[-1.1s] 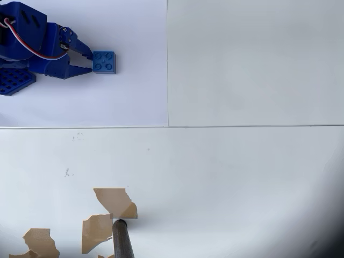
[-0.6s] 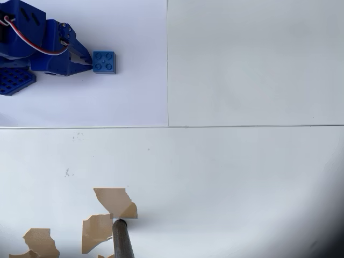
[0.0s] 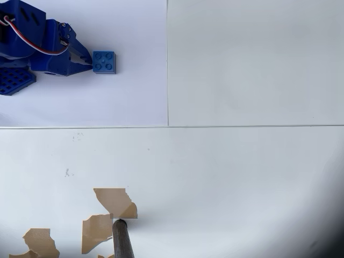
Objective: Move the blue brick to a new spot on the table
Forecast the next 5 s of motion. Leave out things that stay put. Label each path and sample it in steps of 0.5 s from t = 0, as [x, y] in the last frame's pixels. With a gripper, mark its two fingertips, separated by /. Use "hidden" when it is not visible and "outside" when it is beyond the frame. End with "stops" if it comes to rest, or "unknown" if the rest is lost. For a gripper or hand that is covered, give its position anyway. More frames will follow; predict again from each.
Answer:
blue brick: [104, 62] [104, 62] [104, 62] [104, 62] [104, 62] [104, 59] [106, 56] [140, 51] [174, 42] hidden hidden
gripper: [92, 66]/[92, 65] [92, 64]/[92, 64] [92, 65]/[92, 65] [87, 62]/[87, 59] [111, 73]/[113, 48] [105, 68]/[106, 44] [99, 68]/[100, 55] [146, 61]/[149, 47] [175, 54]/[178, 40] [201, 62]/[205, 49] [197, 71]/[205, 50]

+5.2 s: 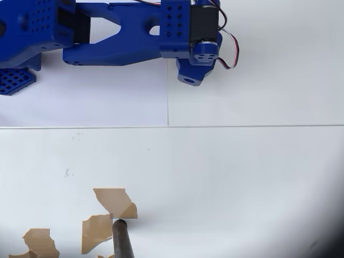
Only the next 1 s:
gripper: [191, 73]/[201, 47] [101, 59]/[102, 54] [90, 61]/[90, 61]

